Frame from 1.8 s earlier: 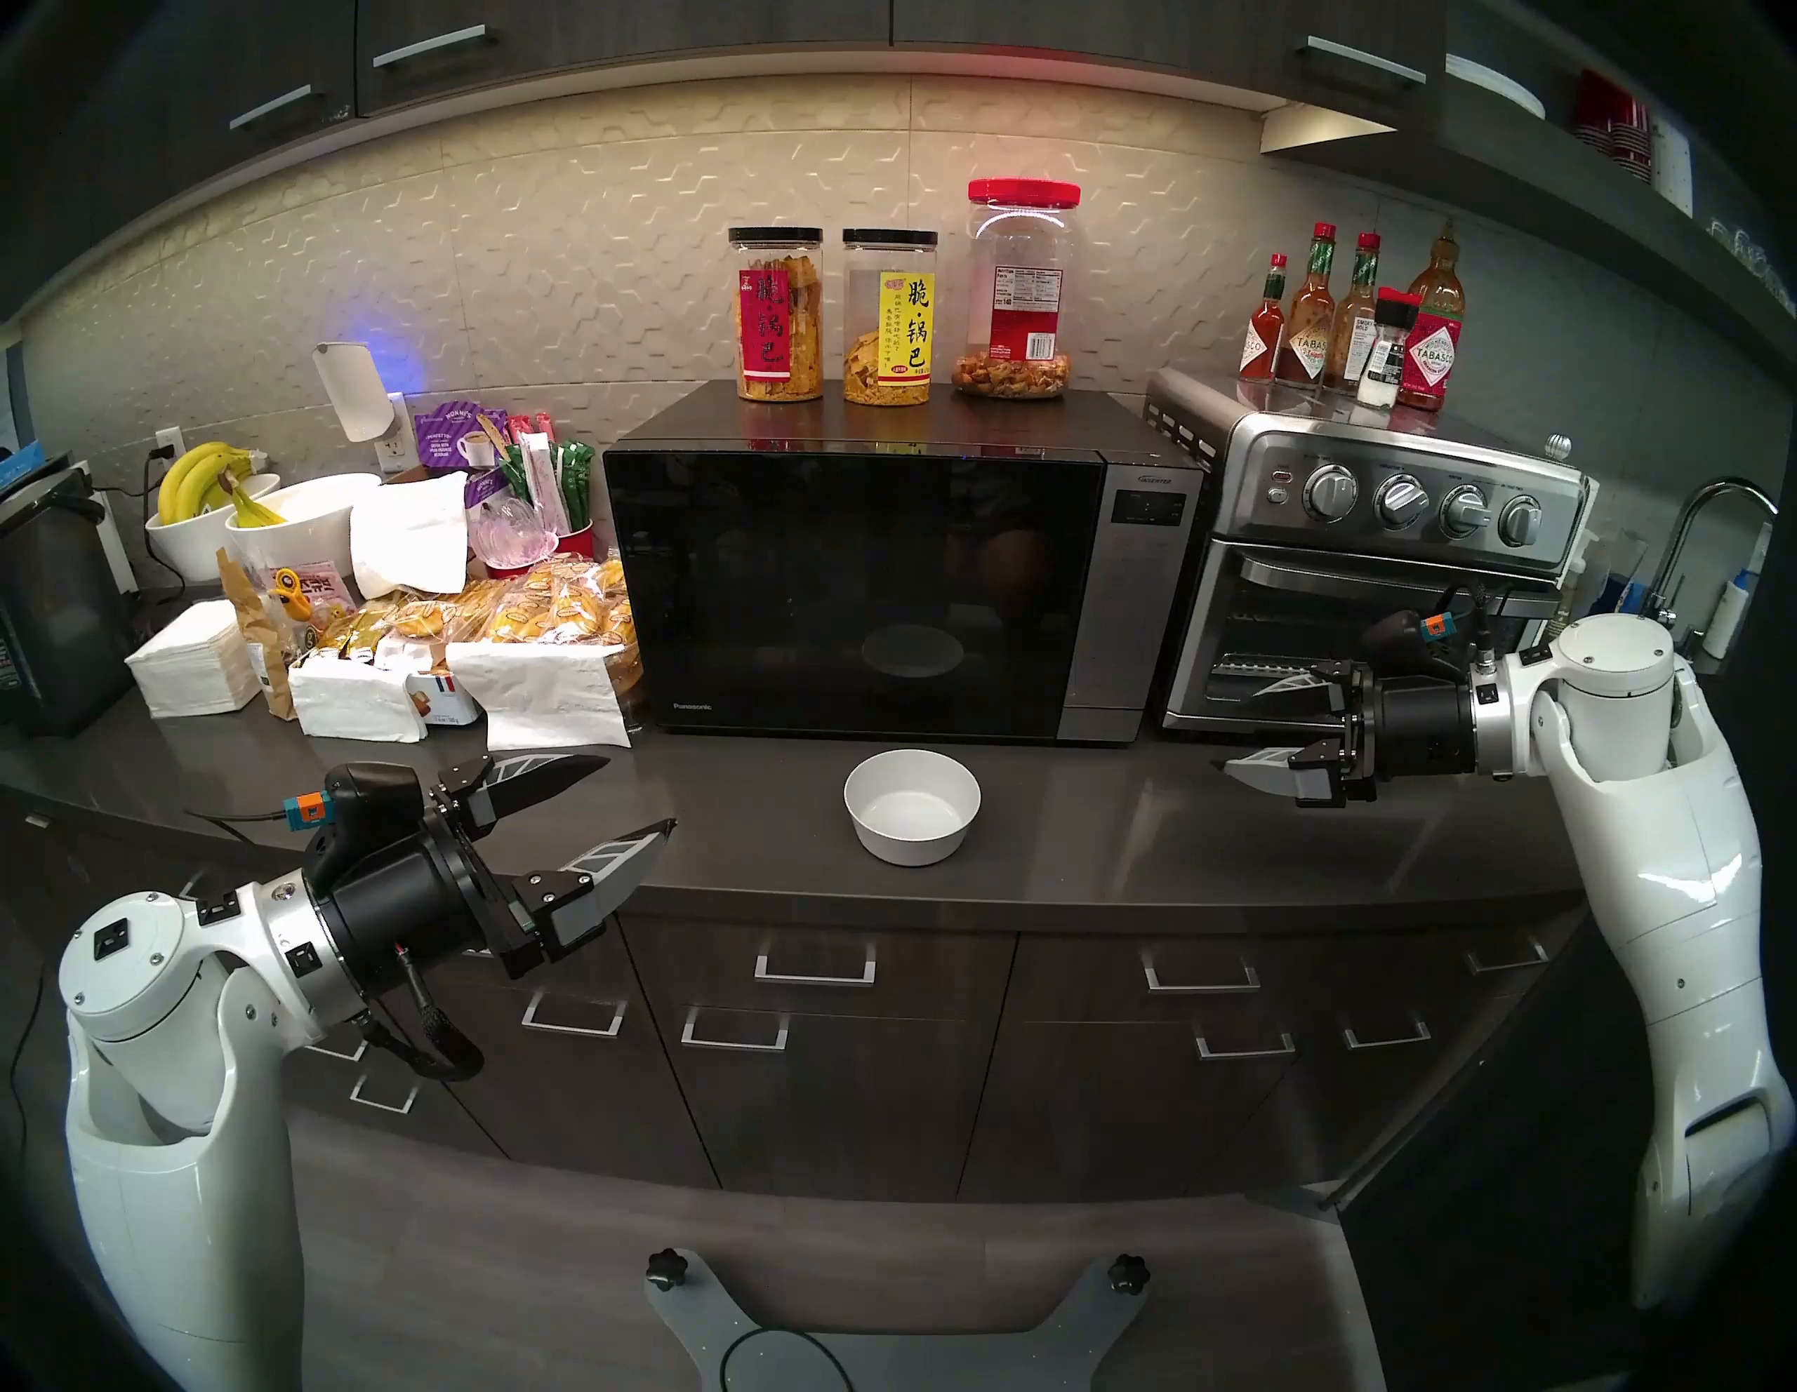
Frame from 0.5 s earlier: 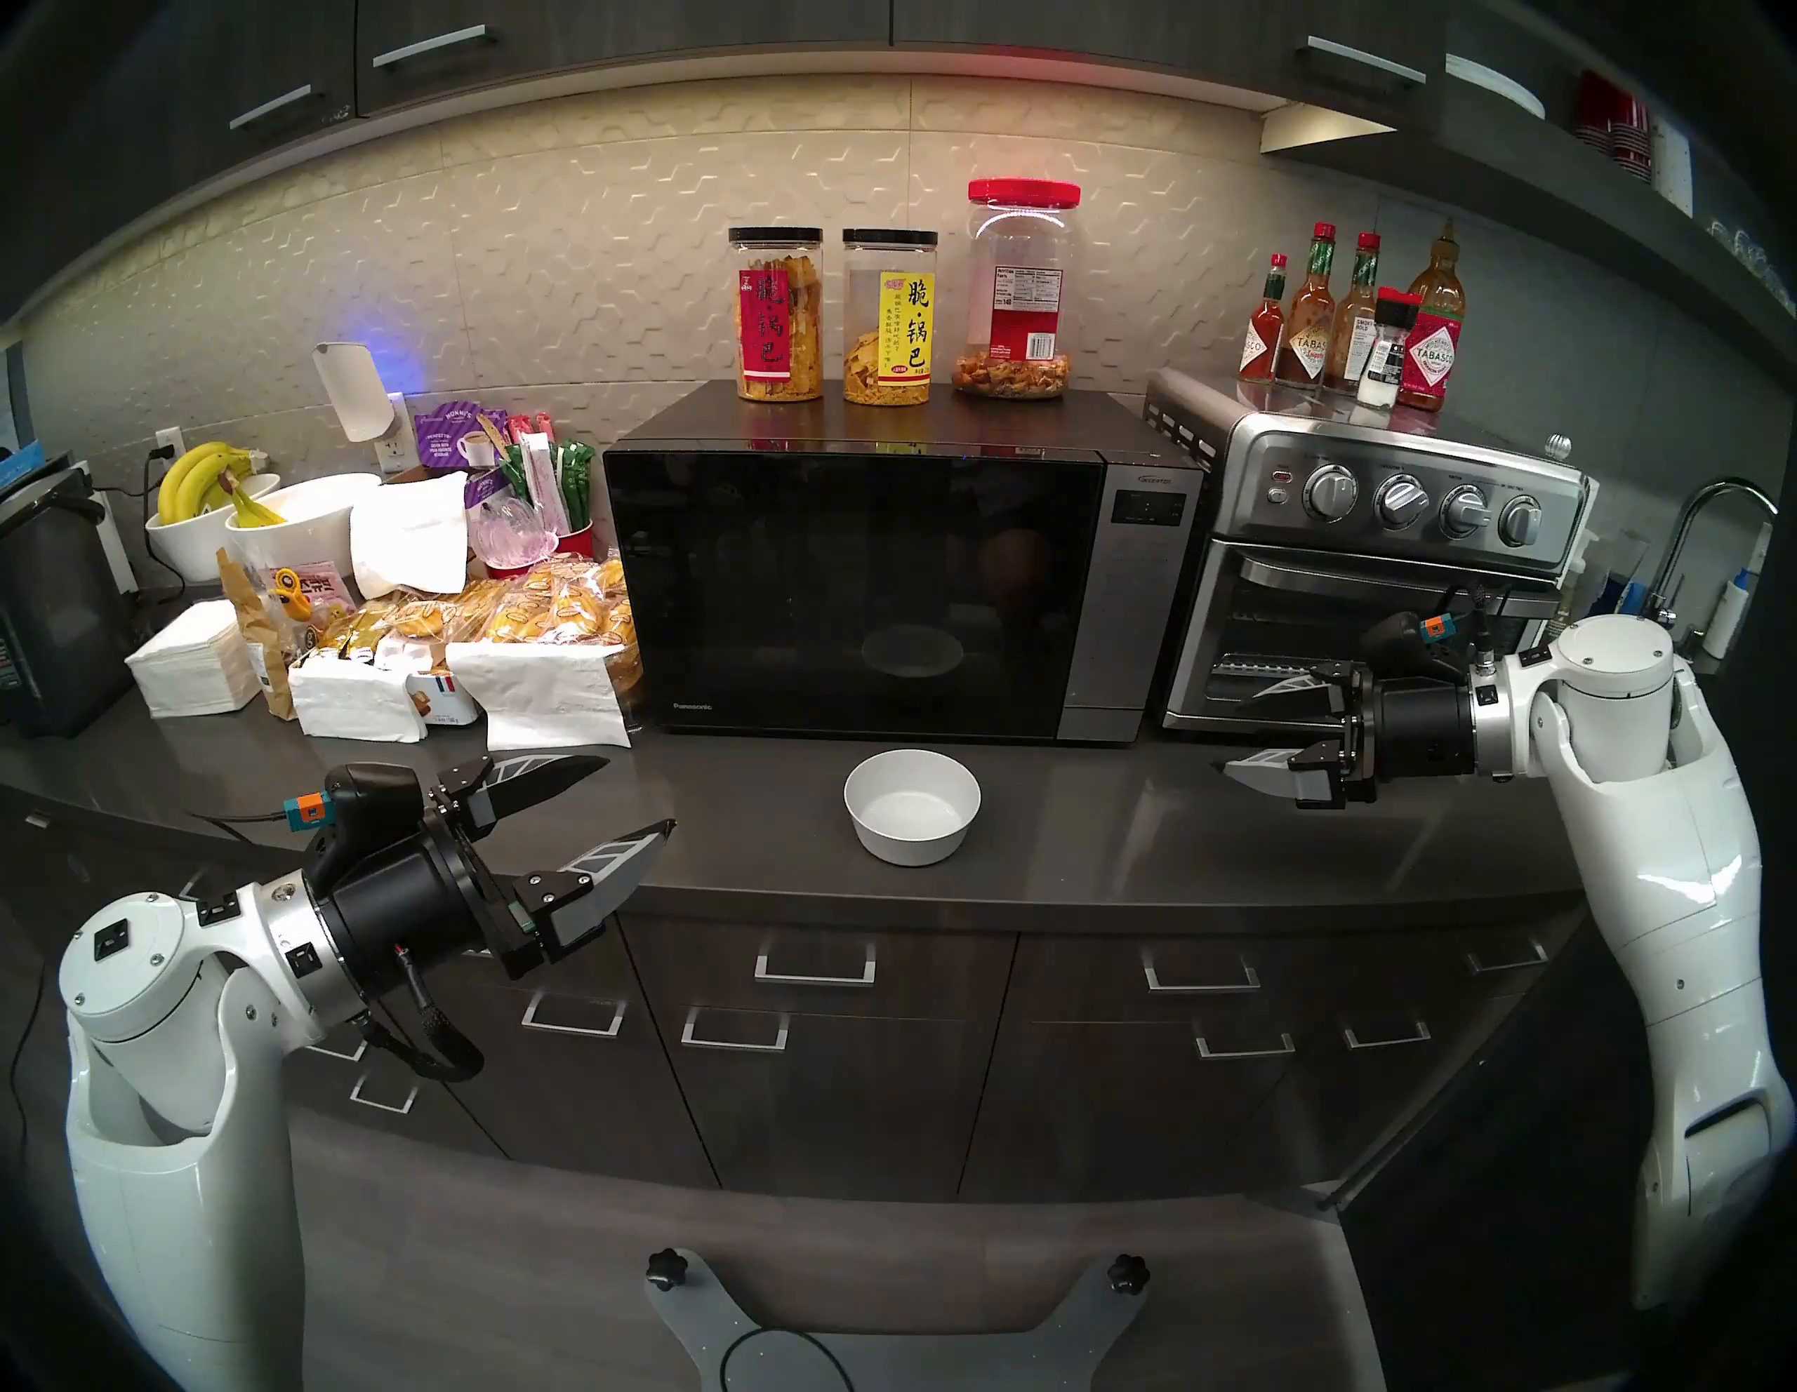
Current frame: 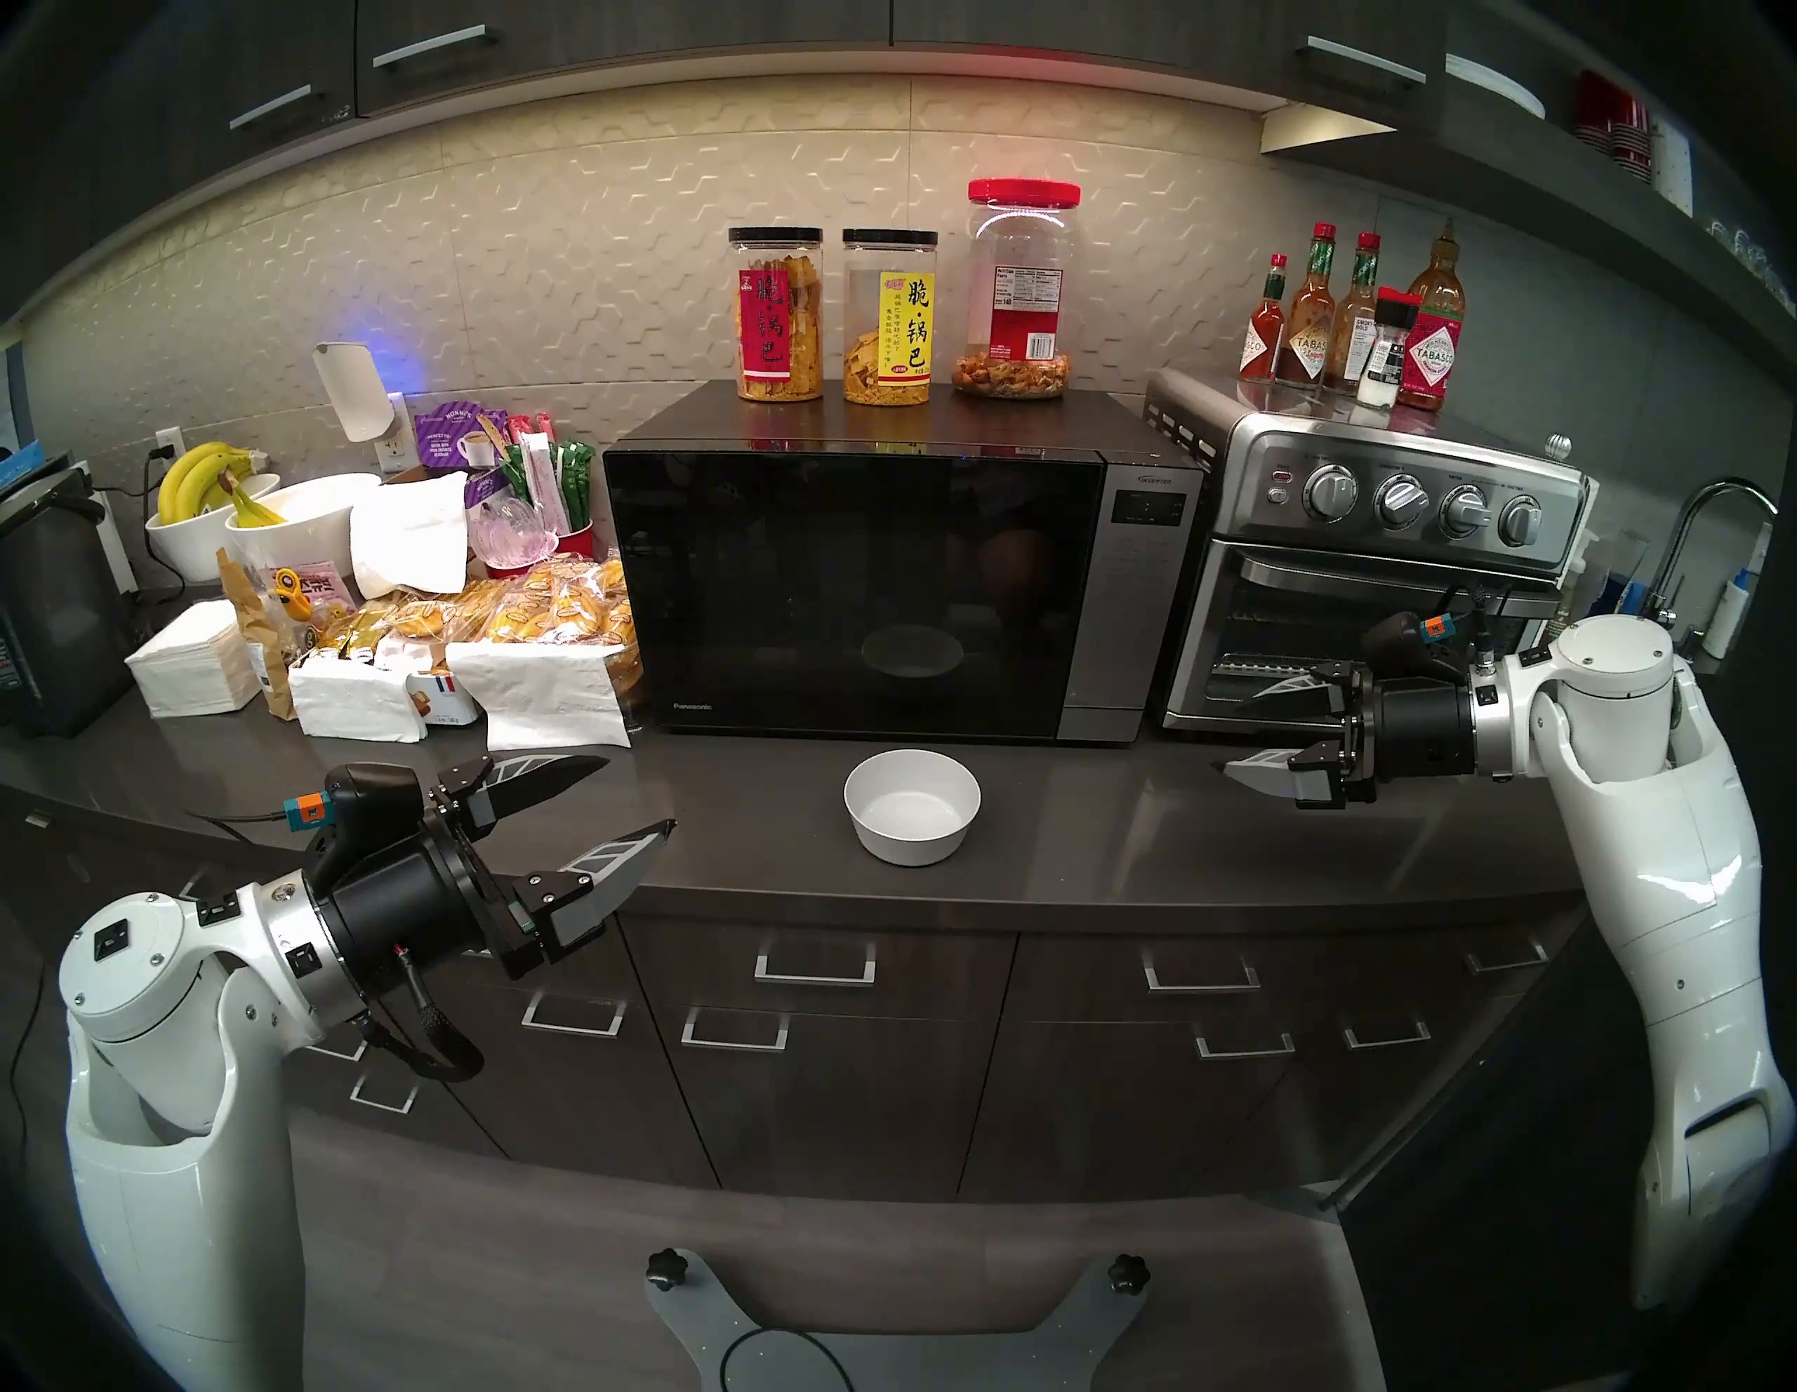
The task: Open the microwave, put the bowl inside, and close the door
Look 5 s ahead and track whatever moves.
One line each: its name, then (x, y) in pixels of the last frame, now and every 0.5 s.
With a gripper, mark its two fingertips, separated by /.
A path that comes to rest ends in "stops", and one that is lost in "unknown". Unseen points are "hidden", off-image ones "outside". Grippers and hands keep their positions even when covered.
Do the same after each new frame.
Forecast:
robot's right gripper: (1239, 714)/(1220, 768) (1239, 714)/(1220, 768) (1236, 733)/(1217, 786) (1225, 757)/(1203, 811) (1195, 779)/(1168, 835) (1154, 791)/(1122, 847) (1115, 803)/(1079, 862) (1088, 800)/(1044, 862) (1042, 771)/(994, 835) (1016, 733)/(962, 791) (994, 721)/(938, 776)

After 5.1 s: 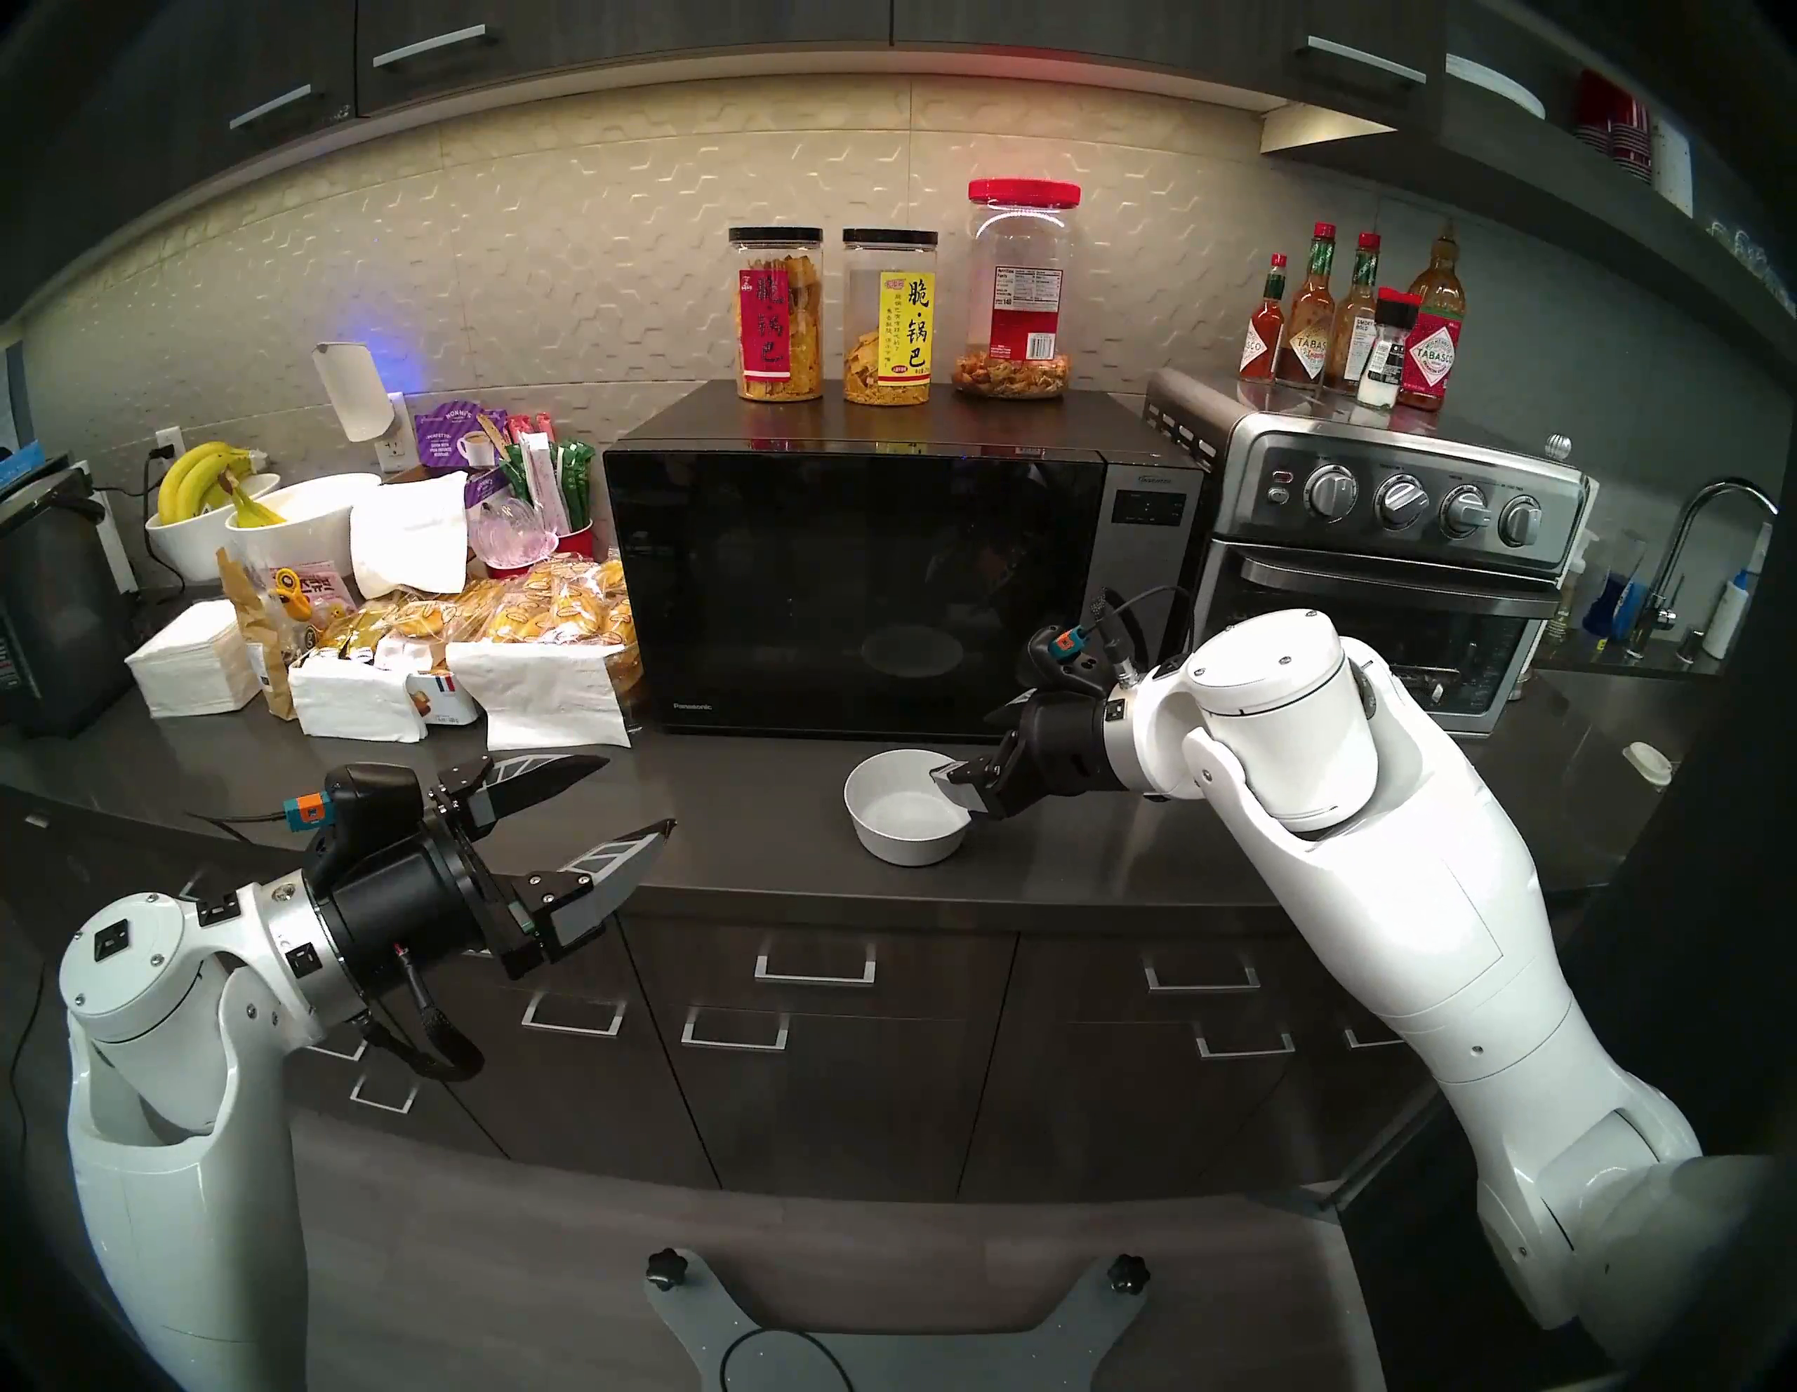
white bowl: (913, 805) (913, 805) (913, 805) (913, 805) (913, 805) (913, 805) (913, 805) (916, 806) (927, 807) (950, 806) (986, 799)
robot's right gripper: (993, 724)/(937, 778) (998, 730)/(942, 778) (991, 725)/(935, 771) (992, 729)/(935, 775) (993, 719)/(932, 760) (988, 736)/(924, 773) (994, 762)/(929, 796) (1002, 778)/(936, 810) (983, 799)/(962, 808) (995, 797)/(990, 799) (1029, 788)/(1025, 789)

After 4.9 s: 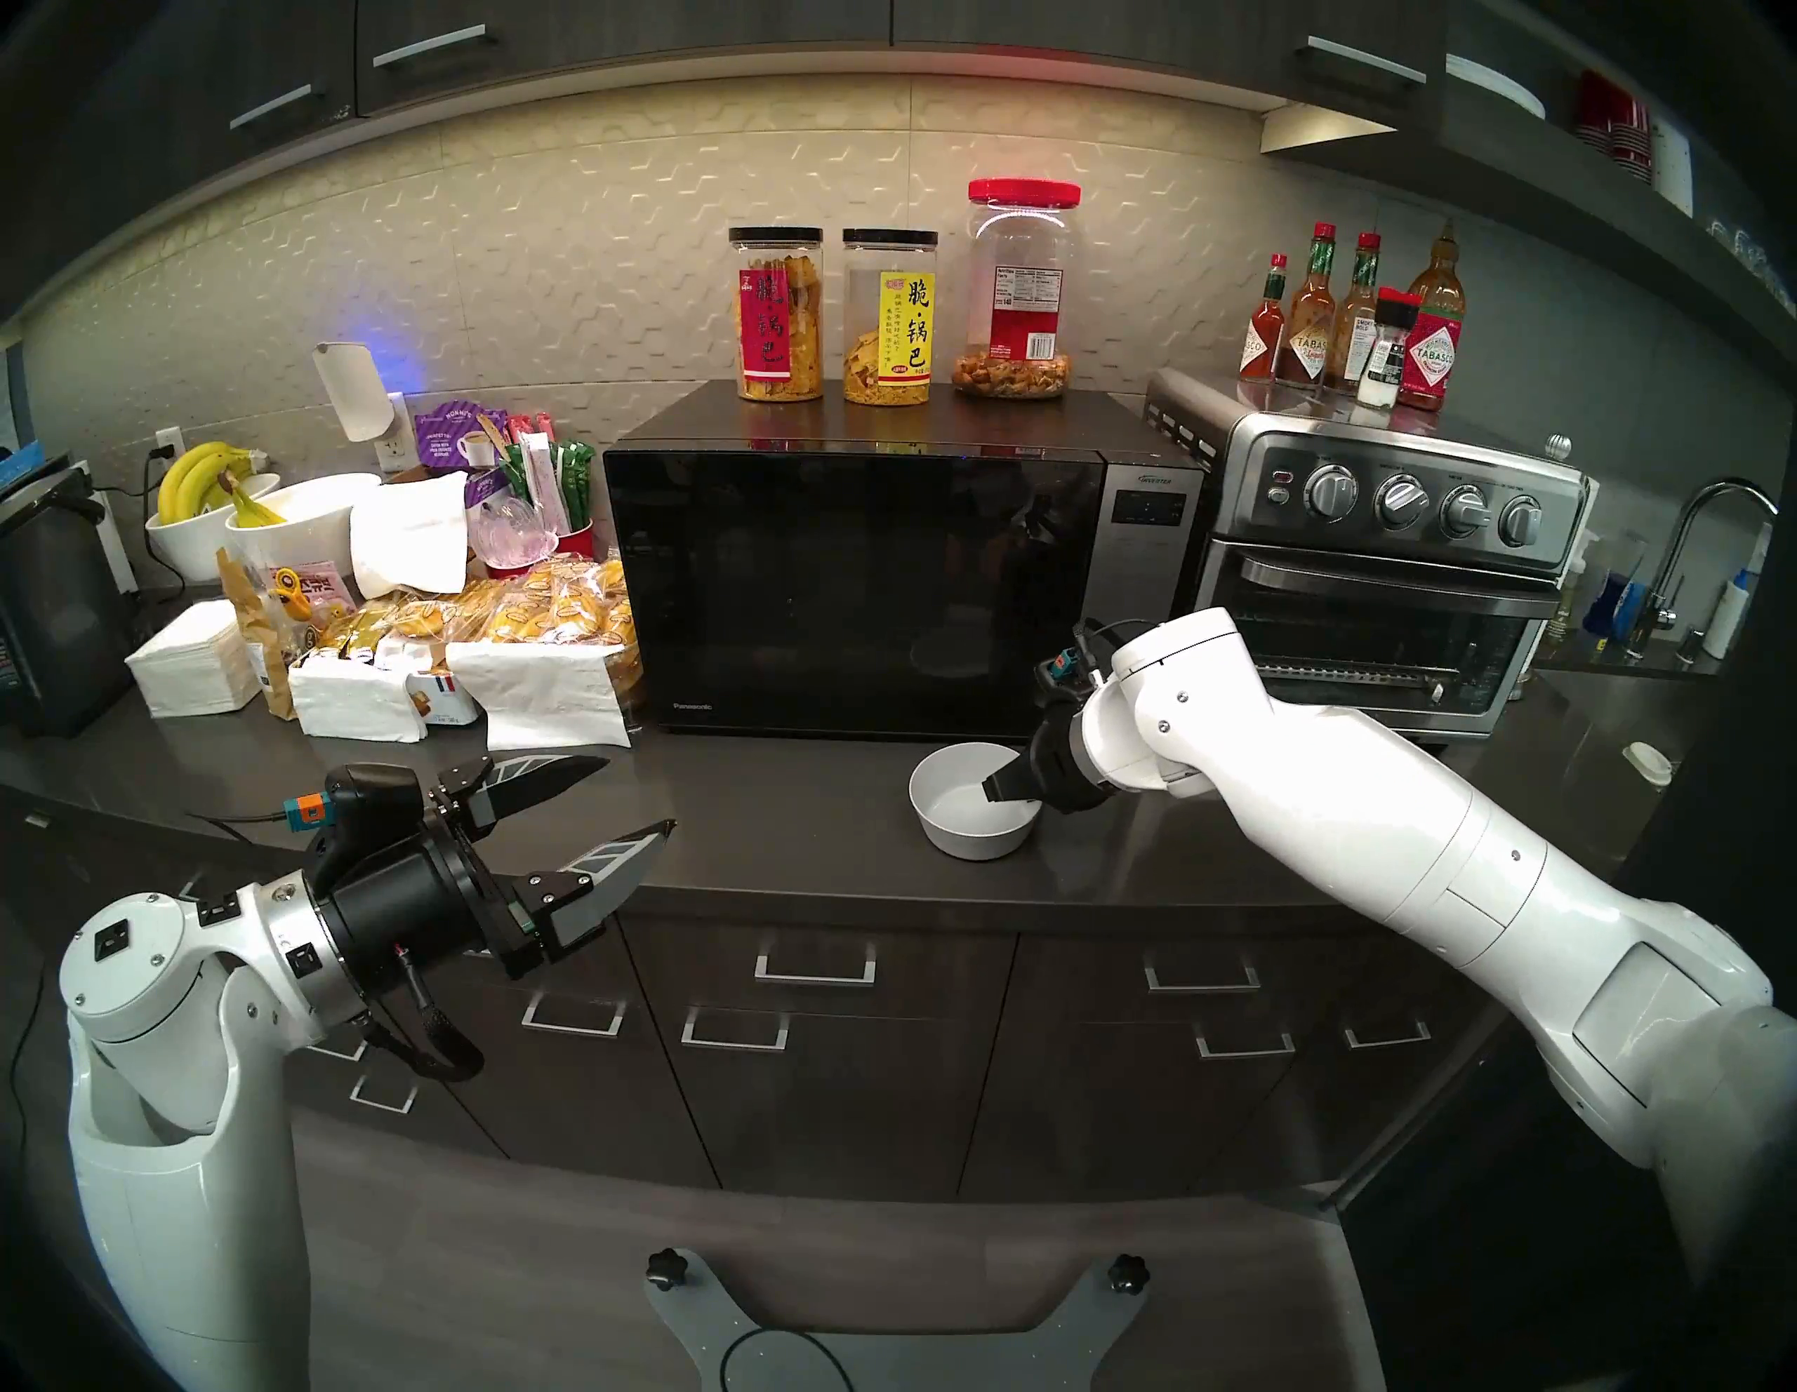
white bowl: (977, 800) (1012, 798) (1051, 795) (1099, 790) (1150, 782) (1191, 773) (1224, 776) (1243, 784) stops
robot's right gripper: (1020, 789)/(1016, 790) (1053, 788)/(1051, 789) (1089, 784)/(1087, 785) (1138, 781)/(1136, 782) (1190, 774)/(1188, 775) (1227, 763)/(1224, 764) (1260, 767)/(1258, 767) (1279, 775)/(1276, 776) (1288, 778)/(1278, 782) stops

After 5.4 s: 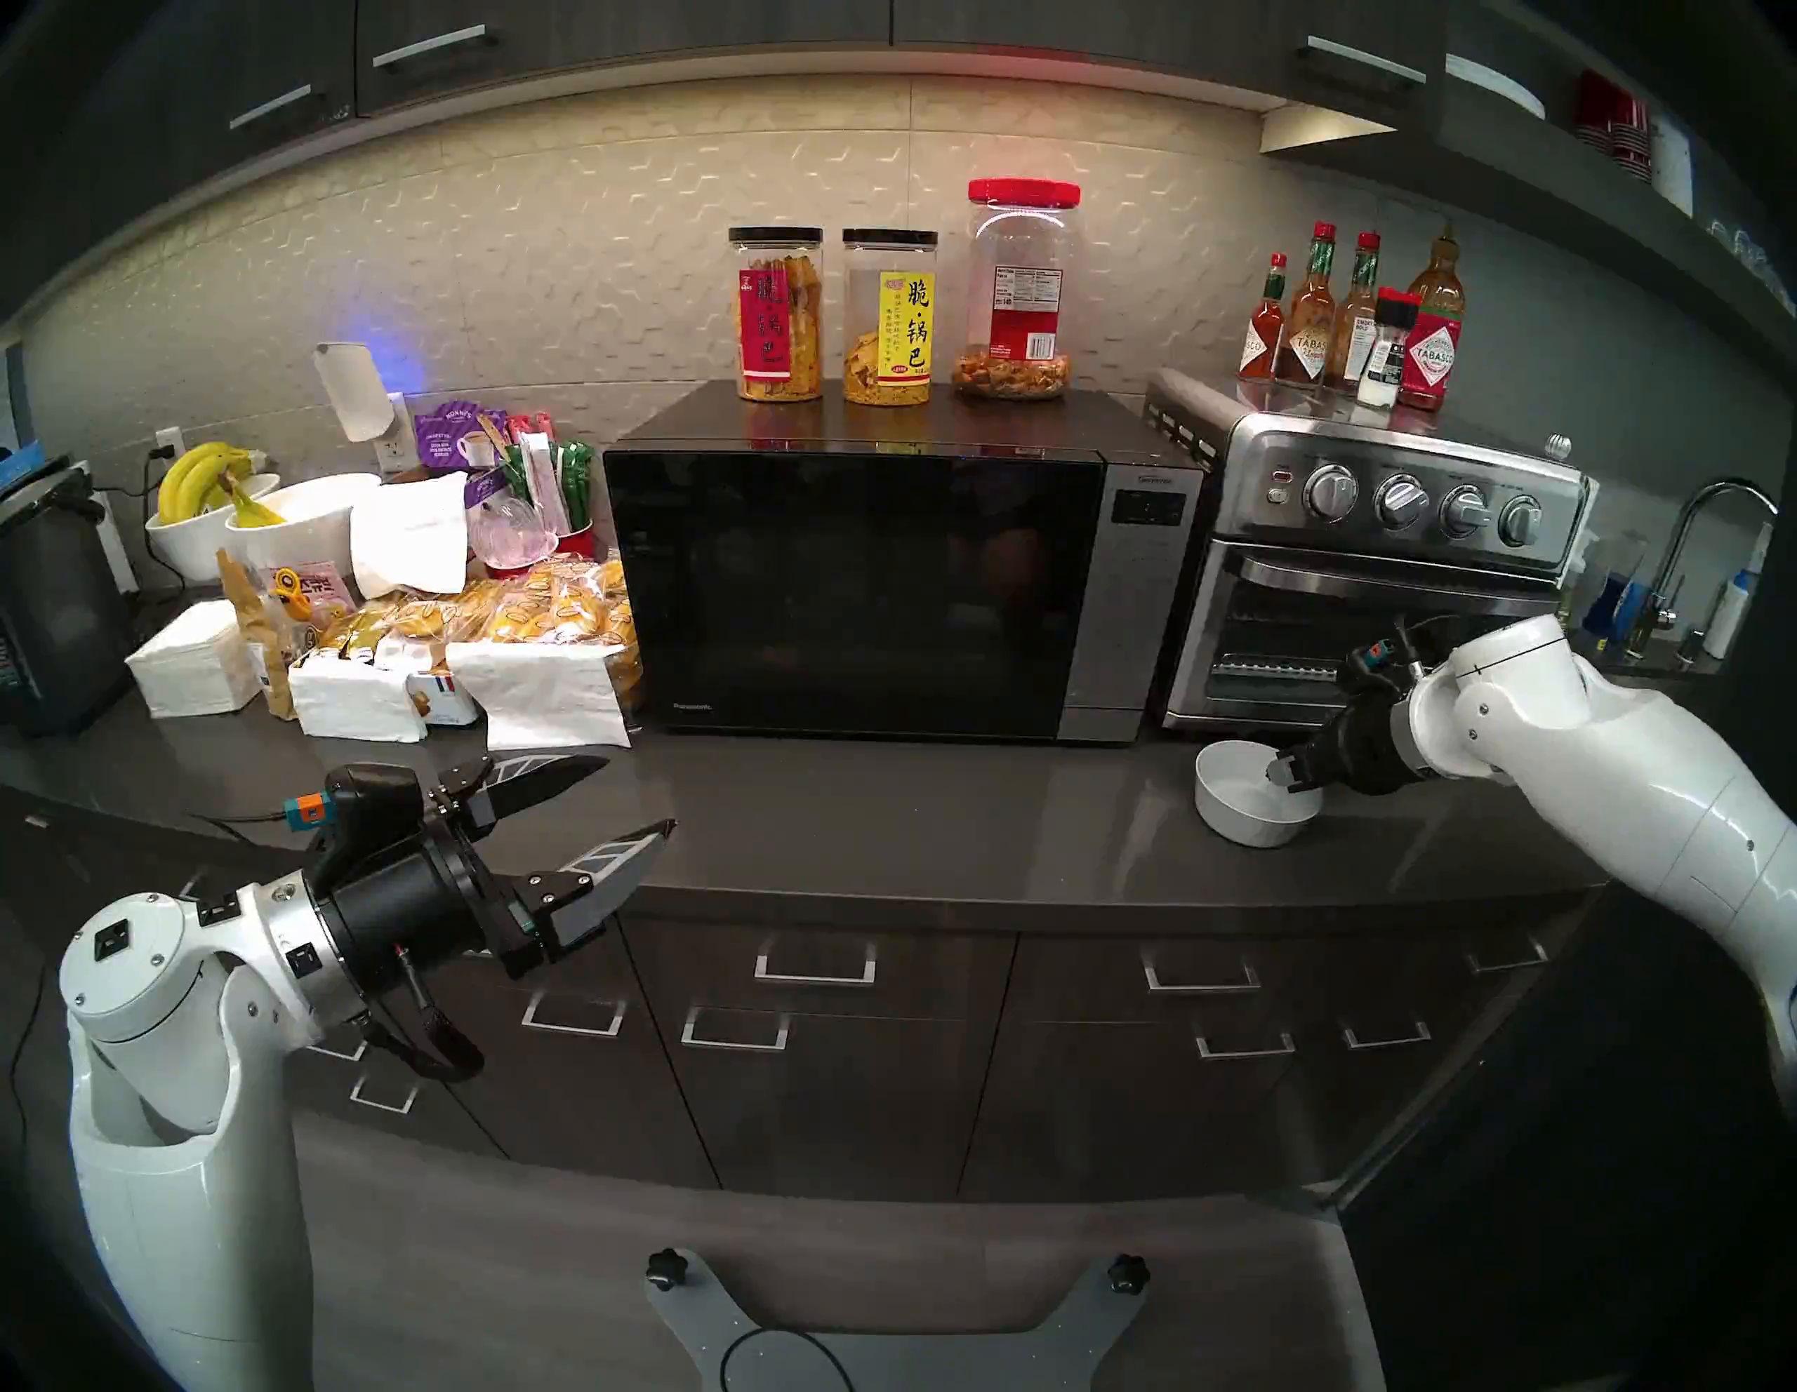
robot's right gripper: (1321, 762)/(1274, 776) (1331, 740)/(1280, 755) (1319, 730)/(1269, 746) (1286, 738)/(1238, 753) (1238, 738)/(1190, 753) (1194, 743)/(1171, 750) (1165, 748)/(1151, 751) (1139, 750)/(1136, 751) (1123, 751)/(1121, 752) (1122, 747)/(1120, 747) (1112, 737)/(1109, 737)

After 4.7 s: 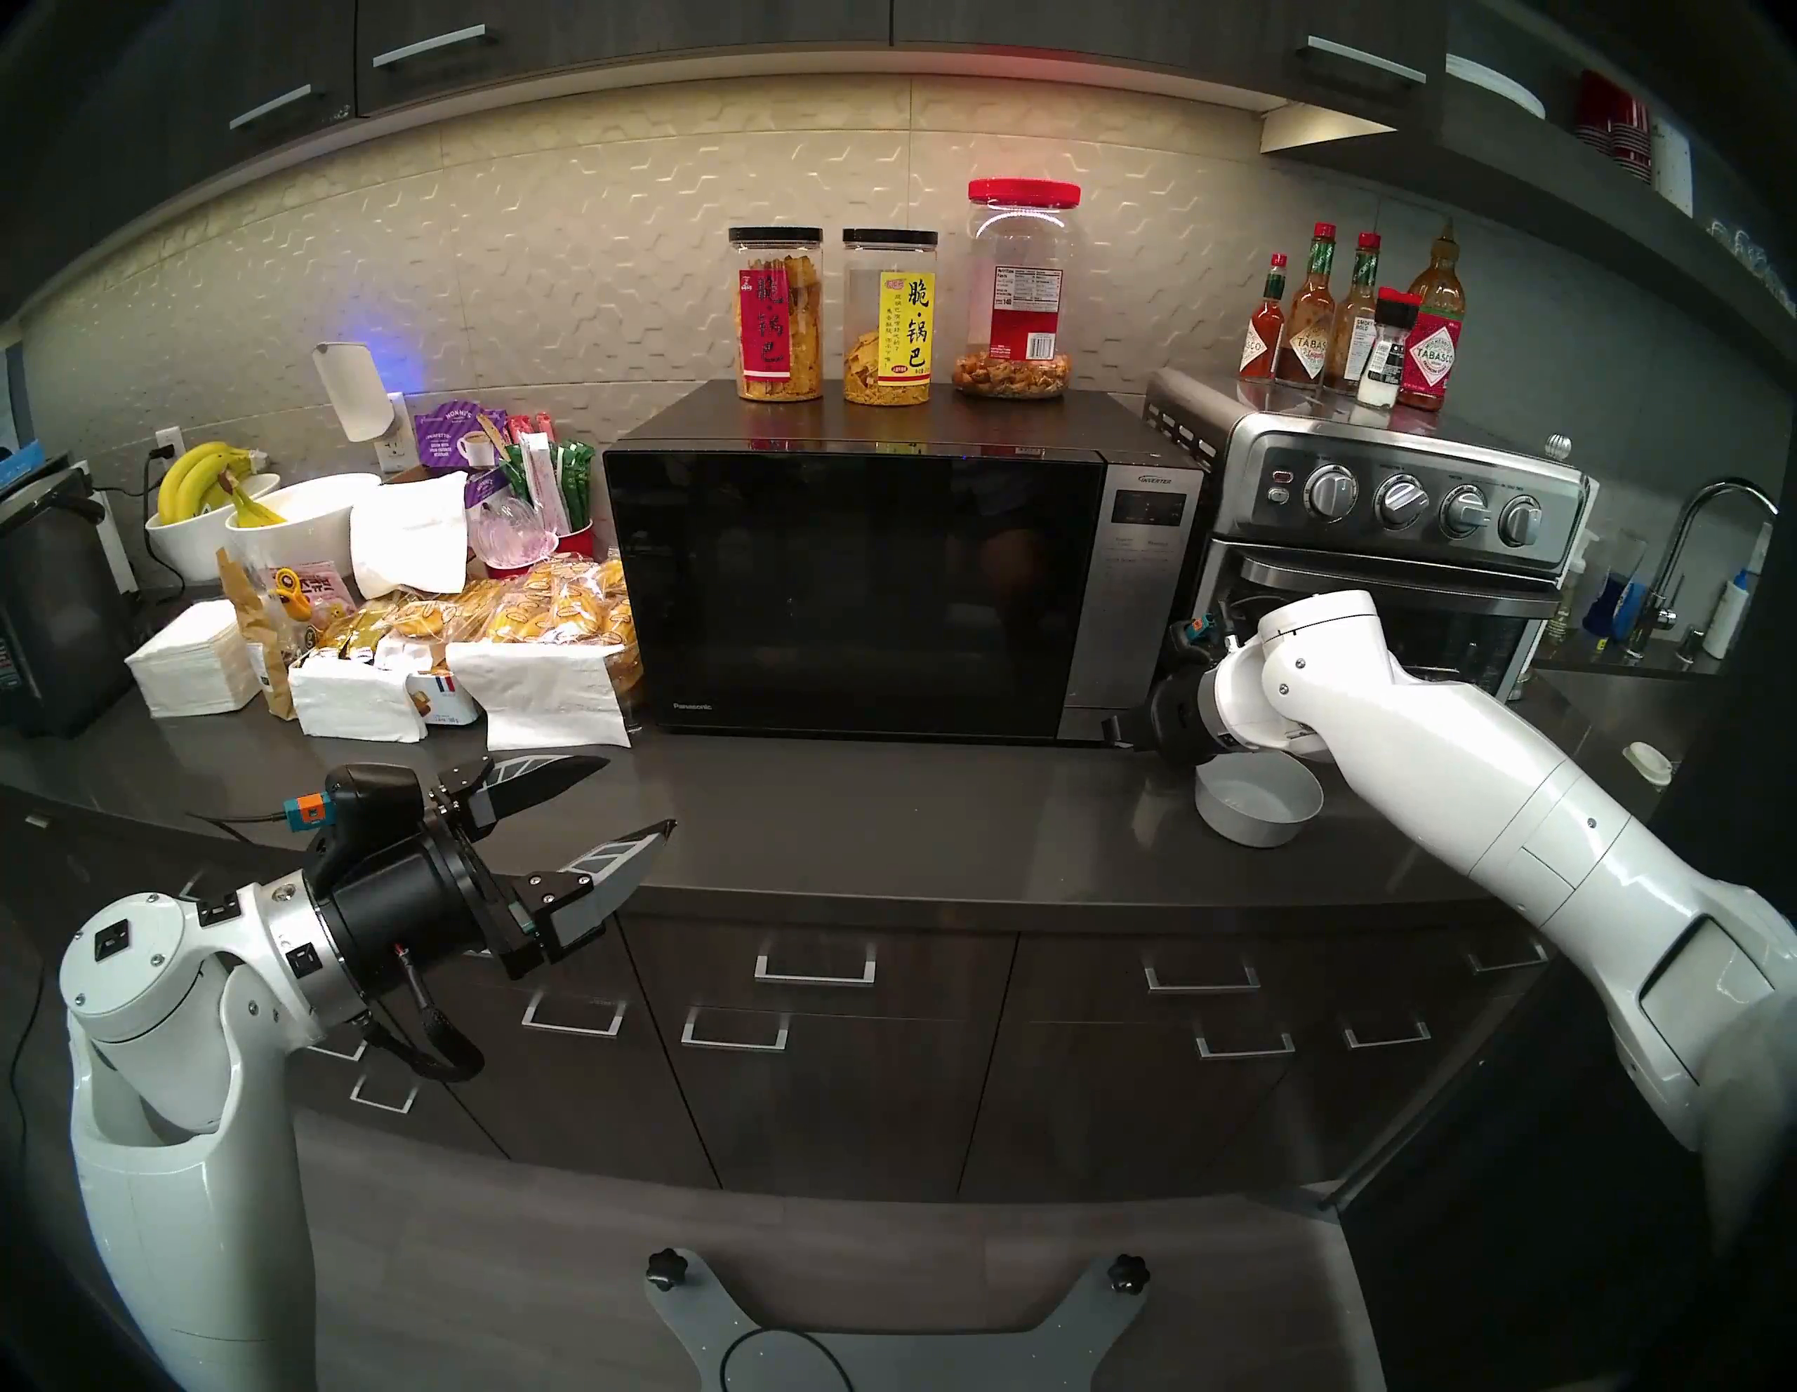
black microwave door: (854, 595) (854, 595) (854, 595) (854, 595) (854, 595) (854, 595) (854, 595) (854, 595) (848, 609) (842, 627) (835, 645)
robot's right gripper: (1120, 743)/(1117, 743) (1110, 738)/(1107, 738) (1118, 737)/(1115, 737) (1113, 733)/(1111, 733) (1110, 731)/(1107, 731) (1110, 731)/(1107, 731) (1110, 728)/(1108, 729) (1108, 728)/(1106, 728) (1104, 724)/(1101, 725) stops

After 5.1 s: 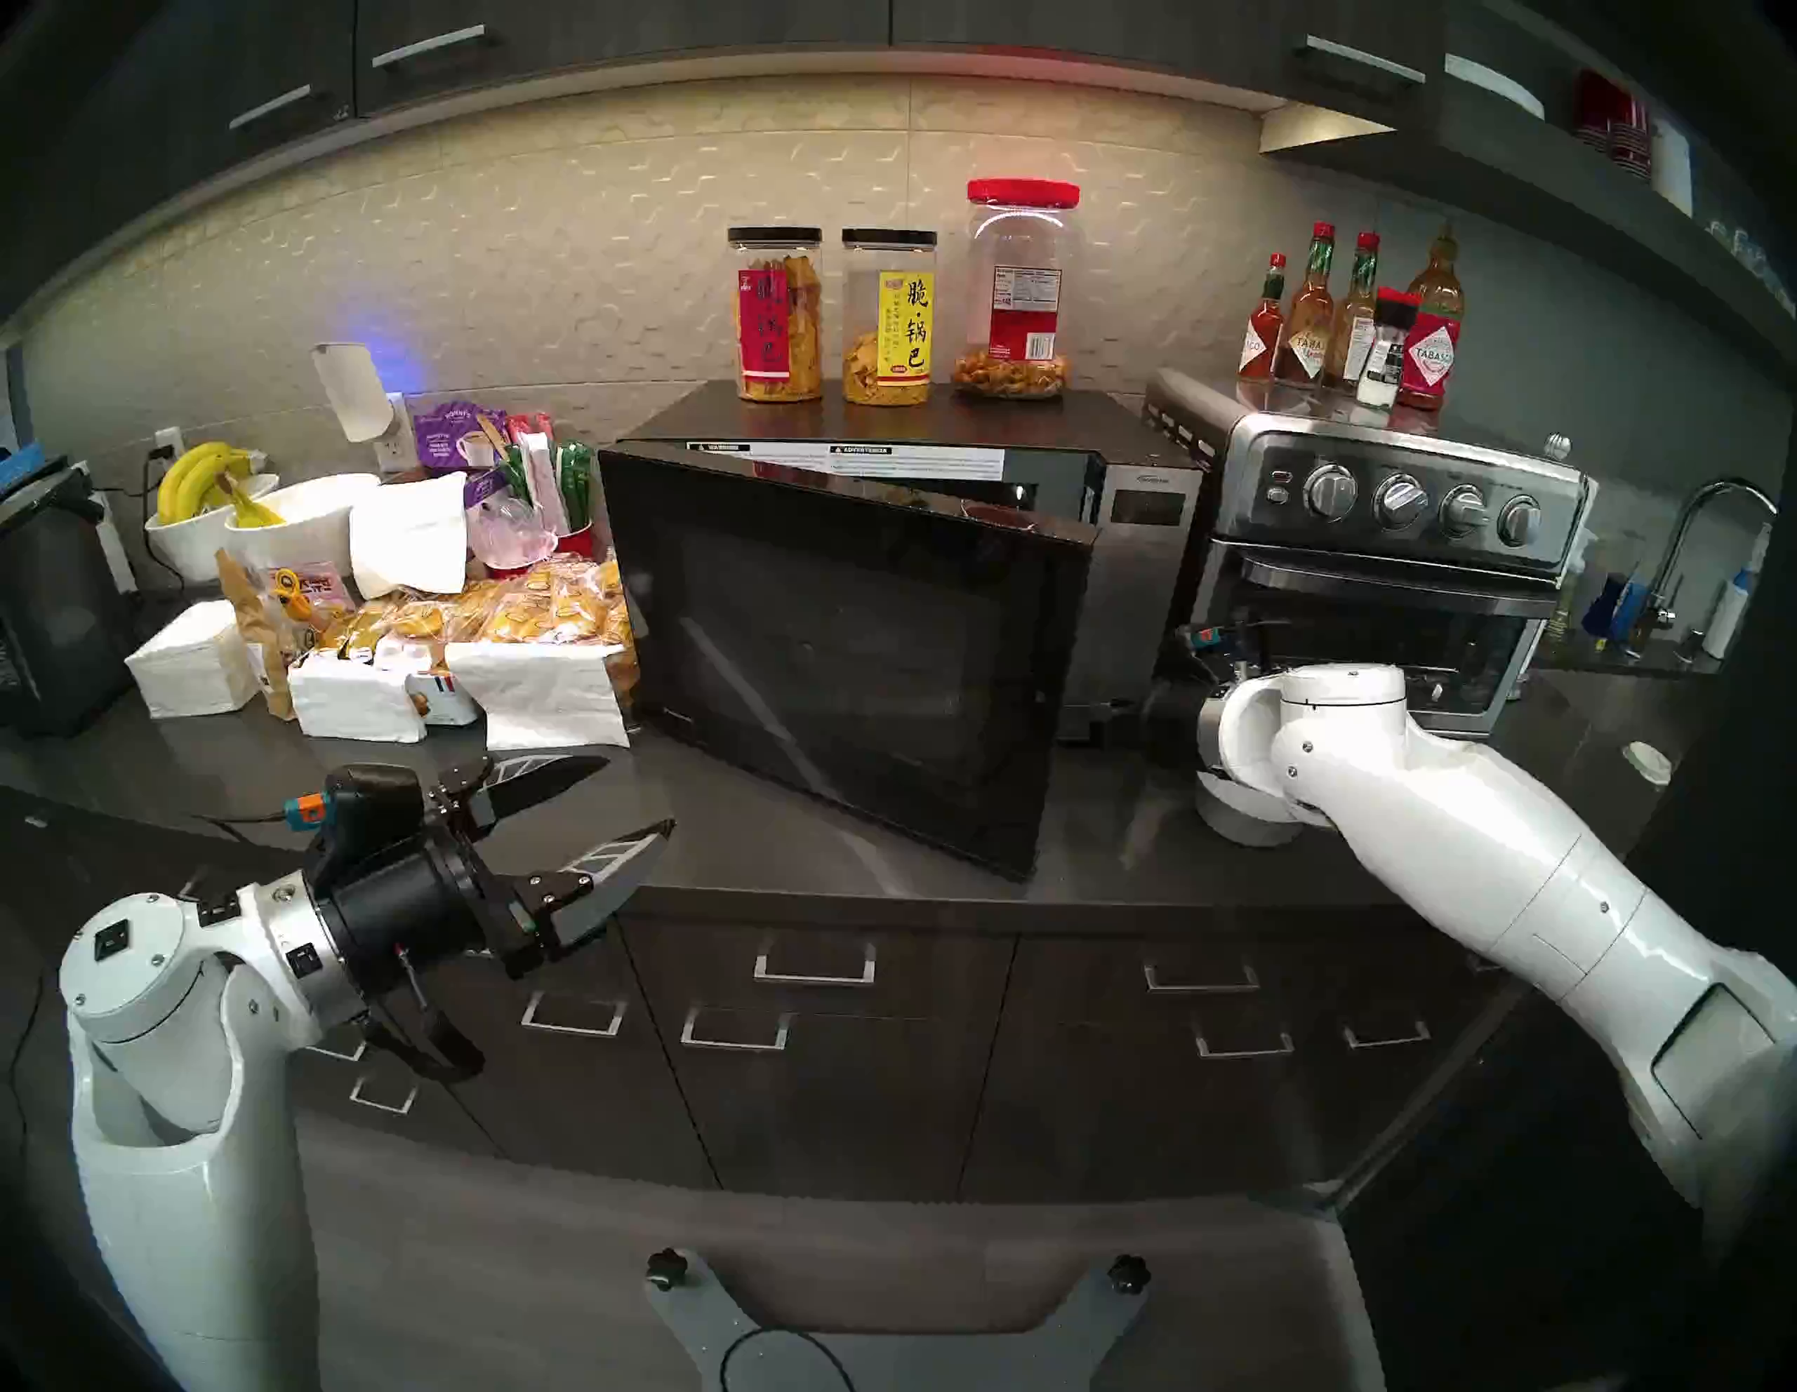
black microwave door: (834, 648) (834, 648) (834, 648) (834, 651) (823, 663) (807, 679) (792, 691) (779, 699) (766, 707) (747, 717) (725, 726)
robot's right gripper: (1093, 715)/(1091, 715) (1079, 719)/(1076, 719) (1057, 714)/(1055, 715) (1035, 717)/(1032, 717) (1009, 730)/(1007, 730) (985, 772)/(982, 772) (953, 804)/(951, 804) (929, 830)/(927, 830) (898, 851)/(895, 851) (865, 877)/(863, 876) (823, 931)/(820, 931)

